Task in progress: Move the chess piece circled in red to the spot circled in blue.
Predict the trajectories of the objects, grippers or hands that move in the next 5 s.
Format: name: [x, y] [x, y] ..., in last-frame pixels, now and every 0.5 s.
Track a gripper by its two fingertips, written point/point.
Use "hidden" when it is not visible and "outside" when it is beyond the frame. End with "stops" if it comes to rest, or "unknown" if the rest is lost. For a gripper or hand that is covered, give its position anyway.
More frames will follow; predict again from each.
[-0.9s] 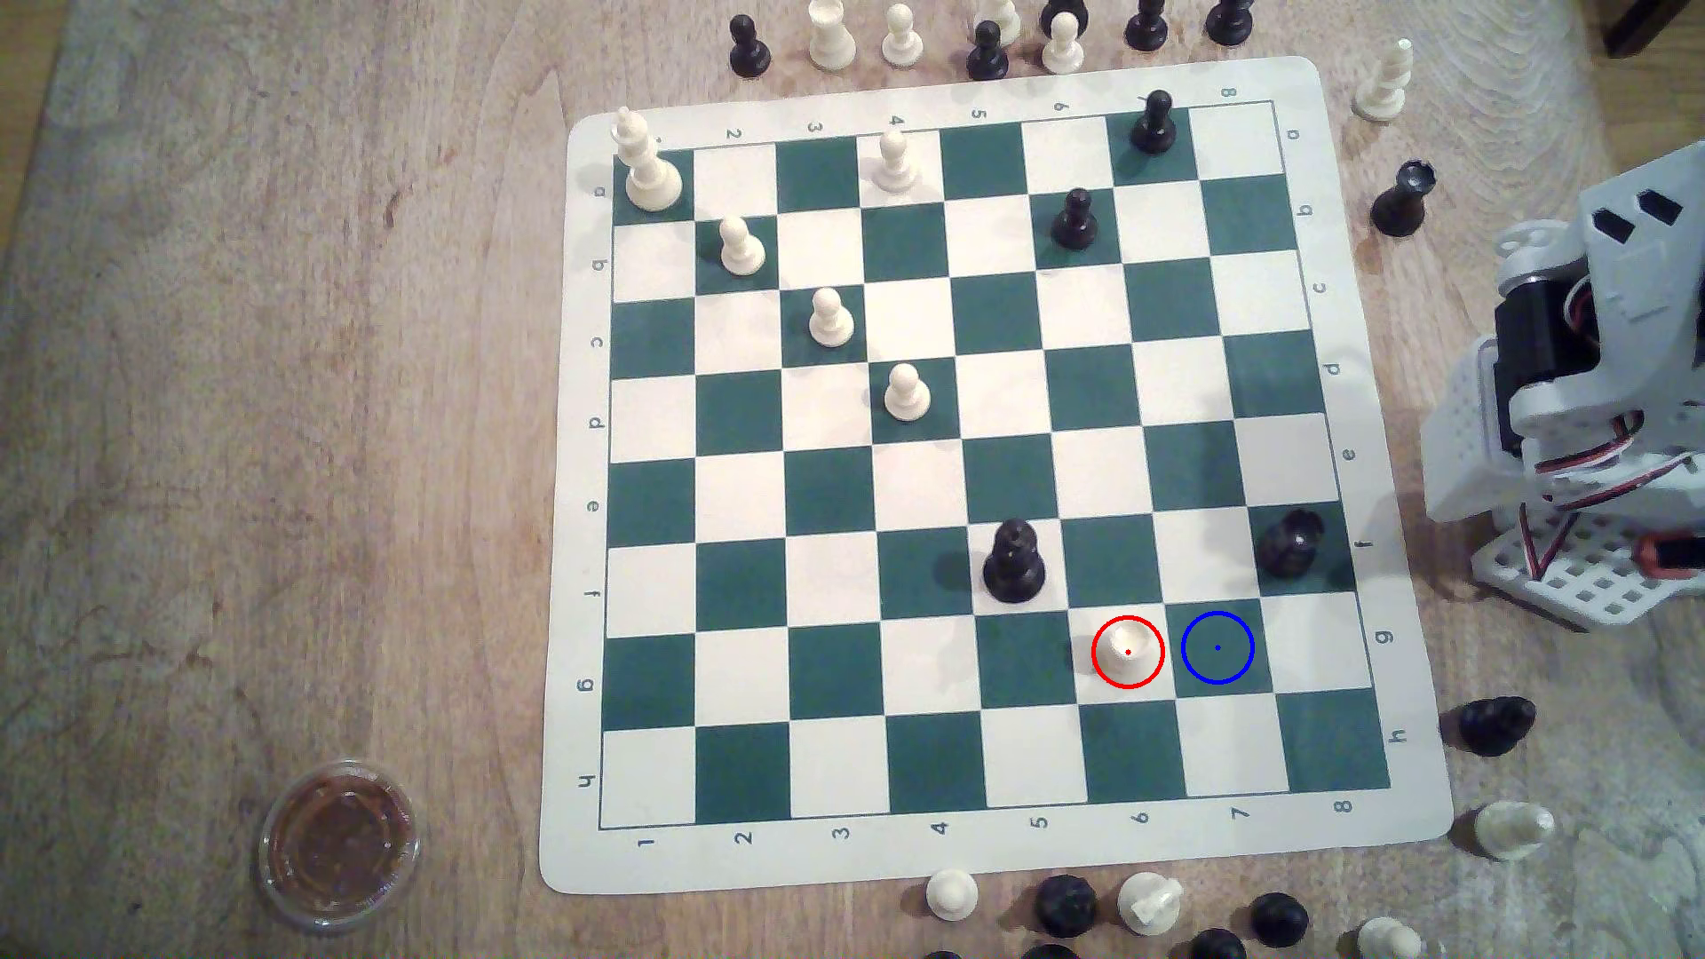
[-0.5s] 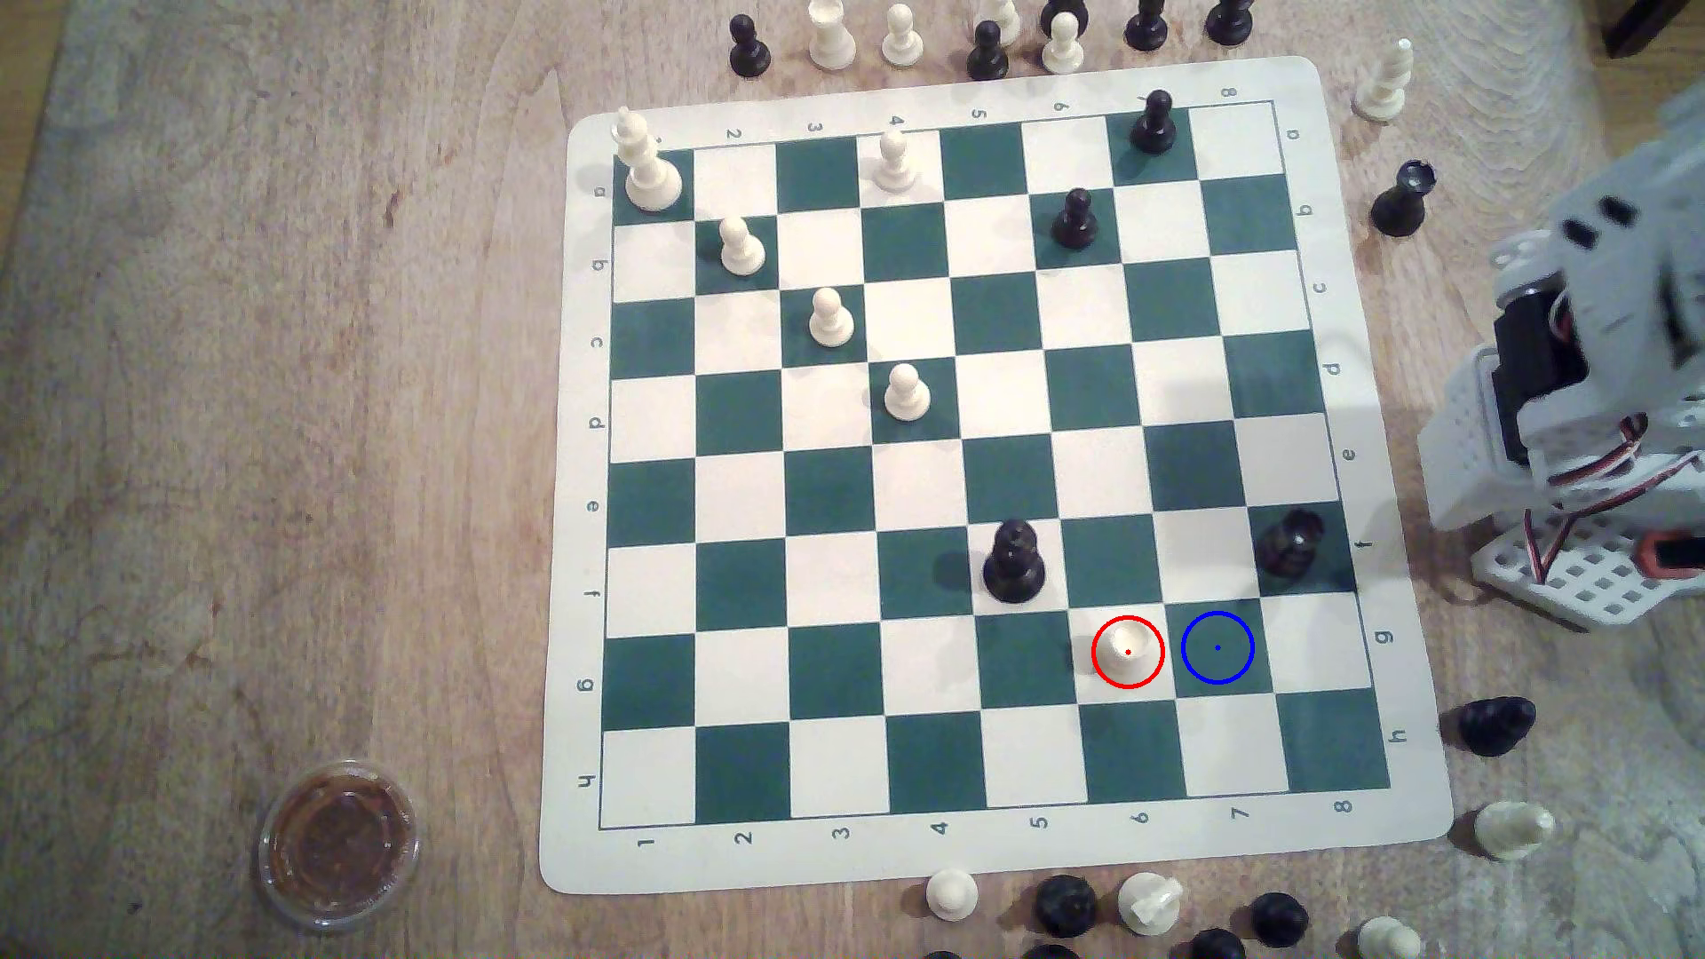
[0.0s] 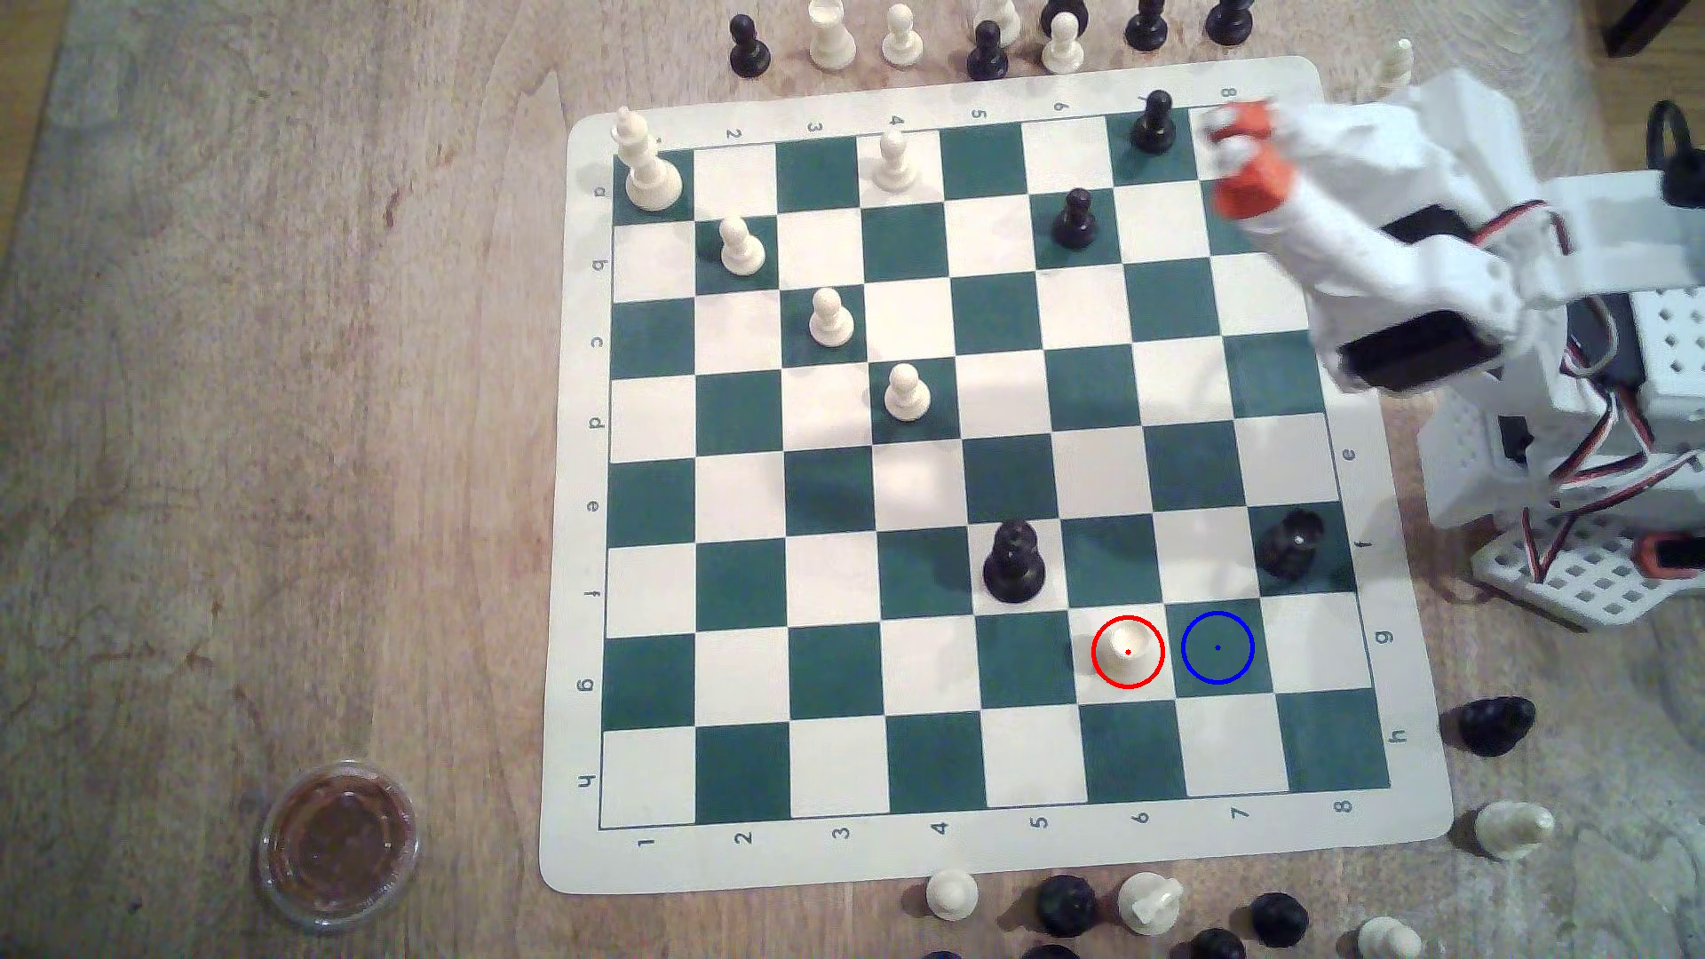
white pawn: [1127, 650] [1127, 650] [1127, 650] [1127, 650] [1127, 650] [1127, 650] [1127, 649] [1138, 646] [1180, 642] [1223, 637] [1220, 647]
gripper: [1175, 134]/[1175, 135] [1091, 342]/[1092, 352] [1209, 492]/[1238, 562] [1196, 566]/[1230, 626] [1161, 607]/[1187, 652] [1128, 630]/[1158, 679] [1116, 635]/[1141, 678] [1119, 641]/[1133, 663] [1126, 604]/[1140, 628] [1230, 618]/[1246, 639] [1229, 621]/[1245, 642]

